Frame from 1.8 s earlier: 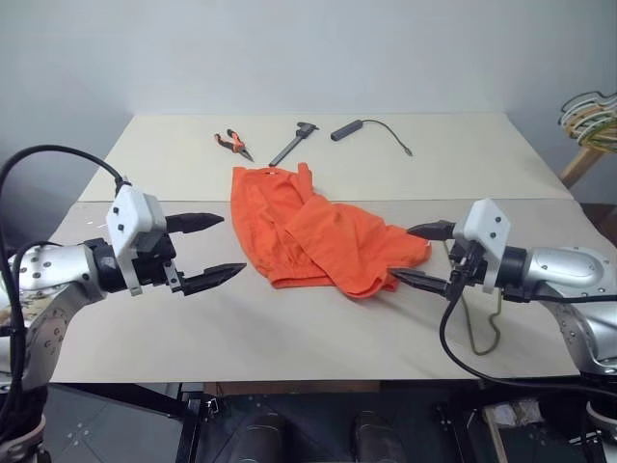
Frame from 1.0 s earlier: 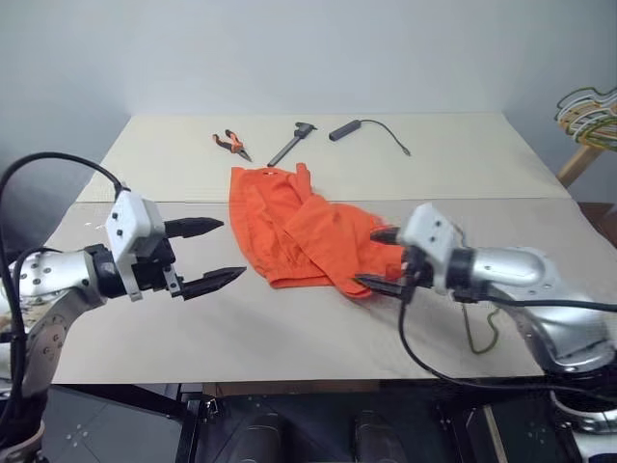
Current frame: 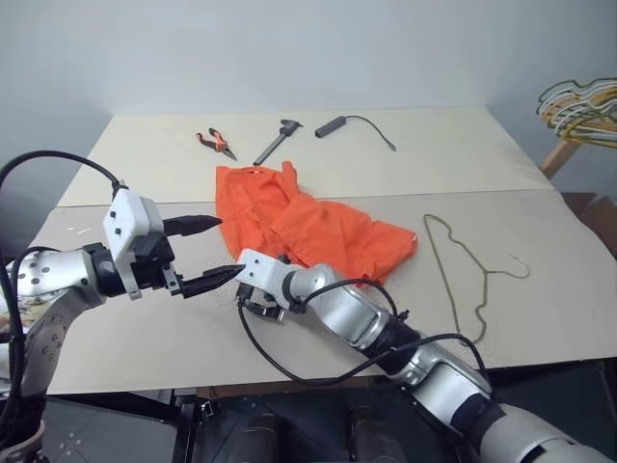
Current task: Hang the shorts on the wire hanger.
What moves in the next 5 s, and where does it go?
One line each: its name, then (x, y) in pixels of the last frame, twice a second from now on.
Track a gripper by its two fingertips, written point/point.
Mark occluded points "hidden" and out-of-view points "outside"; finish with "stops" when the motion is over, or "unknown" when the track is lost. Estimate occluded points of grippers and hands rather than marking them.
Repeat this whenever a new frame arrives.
orange shorts: (304, 234) (301, 233) (321, 264) (330, 283) (327, 287) (327, 286) (328, 285) (322, 261) (312, 222) (303, 182) (307, 235)
olive green wire hanger: (467, 274) (462, 271) (462, 271) (462, 271) (459, 269) (457, 268) (455, 268) (447, 268) (435, 267) (424, 266) (418, 260)
left gripper: (223, 221)/(246, 265) (223, 220)/(246, 265) (225, 229)/(242, 276) (233, 253)/(239, 301) (232, 286)/(222, 333) (228, 299)/(212, 334) (221, 300)/(215, 315) (223, 276)/(222, 282) (231, 234)/(232, 240) (239, 192)/(242, 198) (238, 257)/(239, 271)
right gripper: (262, 262)/(237, 294) (262, 274)/(258, 280) (338, 308)/(336, 316) (391, 305)/(393, 332) (399, 301)/(406, 348) (390, 308)/(398, 354) (383, 310)/(389, 345) (381, 284)/(385, 309) (383, 239)/(384, 255) (384, 194)/(383, 202) (382, 251)/(384, 263)

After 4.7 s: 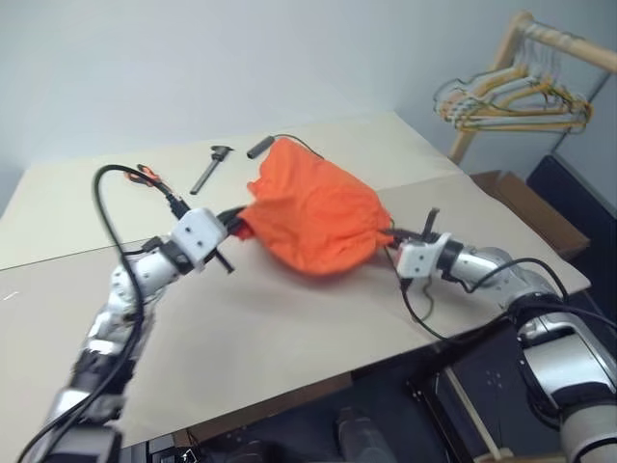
orange shorts: (316, 210) (301, 252) (286, 294) (290, 296) (294, 299) (298, 299) (289, 303) (272, 311) (269, 313) (269, 312) (274, 309)
olive green wire hanger: (414, 259) (421, 260) (428, 261) (432, 262) (438, 263) (457, 241) (437, 217) (384, 219) (376, 214) (371, 222) (364, 240)
left gripper: (247, 209)/(249, 217) (233, 289)/(233, 306) (219, 368)/(217, 395) (252, 296)/(258, 336) (299, 228)/(312, 269) (299, 230)/(310, 275) (304, 227)/(314, 268) (314, 233)/(322, 270) (316, 263)/(318, 282) (310, 262)/(312, 268) (299, 267)/(300, 272)
right gripper: (382, 231)/(382, 240) (383, 263)/(385, 278) (384, 295)/(389, 315) (414, 297)/(416, 314) (443, 297)/(444, 302) (466, 279)/(466, 294) (471, 244)/(472, 253) (444, 221)/(443, 226) (439, 213)/(437, 220) (438, 217)/(433, 238) (438, 230)/(431, 268)

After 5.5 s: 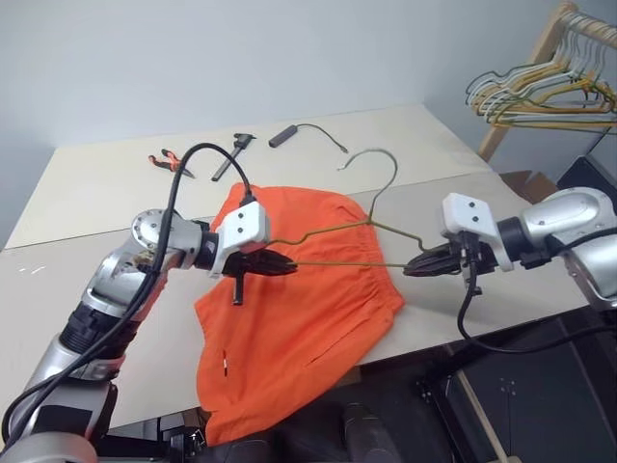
orange shorts: (290, 303) (295, 301) (298, 300) (299, 300) (295, 303) (295, 304) (296, 301) (293, 297) (291, 293) (284, 295) (272, 299)
olive green wire hanger: (359, 234) (429, 256) (469, 268) (457, 280) (430, 276) (405, 263) (380, 241) (351, 227) (322, 212) (314, 216) (314, 213)
left gripper: (296, 264)/(298, 270) (275, 226)/(280, 264) (281, 228)/(284, 274) (282, 234)/(285, 280) (280, 238)/(282, 285) (276, 242)/(278, 290) (273, 229)/(273, 278) (270, 205)/(264, 256) (266, 181)/(256, 234) (264, 203)/(258, 250) (263, 228)/(263, 243)
right gripper: (405, 266)/(403, 273) (458, 305)/(455, 311) (476, 319)/(474, 324) (470, 339)/(469, 343) (449, 331)/(448, 336) (422, 310)/(420, 316) (401, 280)/(399, 285) (385, 260)/(383, 265) (369, 240)/(367, 246) stops

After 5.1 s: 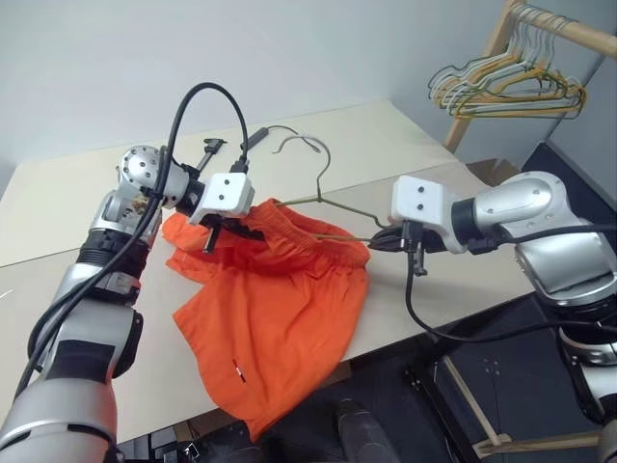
orange shorts: (269, 300) (266, 302) (264, 300) (267, 302) (278, 308) (283, 309) (286, 306) (291, 305) stops
olive green wire hanger: (314, 212) (306, 207) (297, 199) (289, 204) (275, 222) (272, 241) (274, 257) (278, 252) (282, 249) stops
left gripper: (263, 232)/(264, 239) (254, 239)/(255, 246) (249, 236)/(250, 243) (242, 242)/(244, 249) (232, 256)/(233, 262) (228, 265)/(230, 271) (227, 267)/(228, 274) (232, 266)/(234, 272) (238, 264)/(239, 270) (239, 264)/(241, 270) (237, 240)/(244, 269)
right gripper: (370, 240)/(368, 247) (410, 234)/(391, 266) (382, 263)/(363, 281) (343, 259)/(340, 264) (368, 258)/(366, 264) (380, 257)/(378, 263) (376, 251)/(374, 257) (380, 219)/(368, 242) (365, 200)/(346, 231) (287, 223)/(280, 237) (280, 227)/(278, 231)

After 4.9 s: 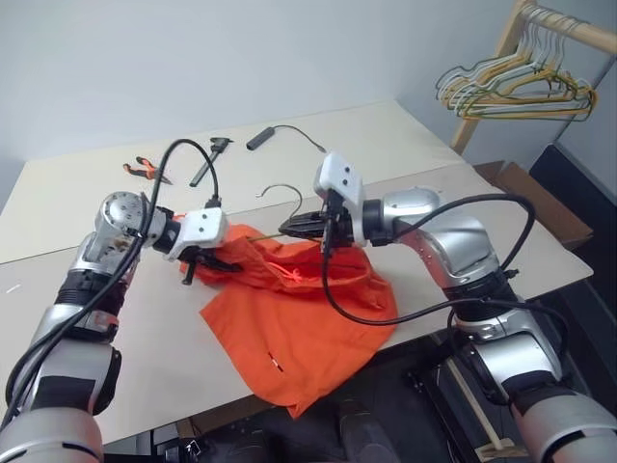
orange shorts: (296, 305) (296, 304) (295, 304) (295, 304) (296, 305) (299, 304) (303, 302) (303, 301) (304, 292) stops
olive green wire hanger: (282, 245) (290, 246) (300, 247) (312, 252) (323, 255) (322, 254) (318, 251) (314, 250) (318, 233) stops
left gripper: (241, 262)/(243, 270) (229, 245)/(233, 266) (218, 252)/(220, 262) (211, 251)/(212, 256) (210, 251)/(211, 257) (214, 256)/(215, 261) (214, 257)/(216, 271) (204, 254)/(208, 287) (254, 204)/(247, 248) (264, 226)/(269, 256) (261, 241)/(262, 248)
right gripper: (281, 226)/(279, 231) (286, 227)/(284, 232) (295, 227)/(293, 232) (306, 233)/(304, 238) (317, 239)/(315, 244) (315, 237)/(313, 242) (313, 234)/(311, 239) (308, 232)/(307, 237) (311, 214)/(309, 219) stops

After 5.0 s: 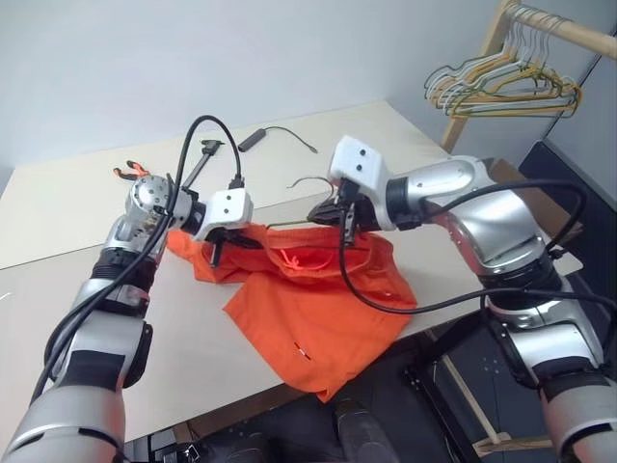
orange shorts: (308, 294) (306, 295) (301, 291) (302, 292) (302, 292) (319, 287) (387, 261) (455, 234) (525, 230) (554, 256) (557, 273)
olive green wire hanger: (315, 233) (308, 241) (308, 228) (309, 228) (310, 228) (338, 218) (438, 195) (538, 172) hidden hidden hidden
left gripper: (261, 241)/(262, 248) (255, 240)/(256, 246) (256, 229)/(257, 234) (255, 229)/(256, 234) (253, 229)/(254, 234) (260, 216)/(263, 224) (270, 154)/(284, 170) (281, 93)/(305, 116) (279, 79)/(304, 99) (278, 73)/(303, 95) (277, 73)/(303, 100)
right gripper: (308, 214)/(307, 219) (378, 200)/(362, 243) (382, 234)/(364, 267) (374, 244)/(363, 266) (367, 253)/(361, 266) (381, 258)/(379, 265) (452, 245)/(450, 252) (523, 232)/(521, 239) (598, 214)/(595, 221) outside outside

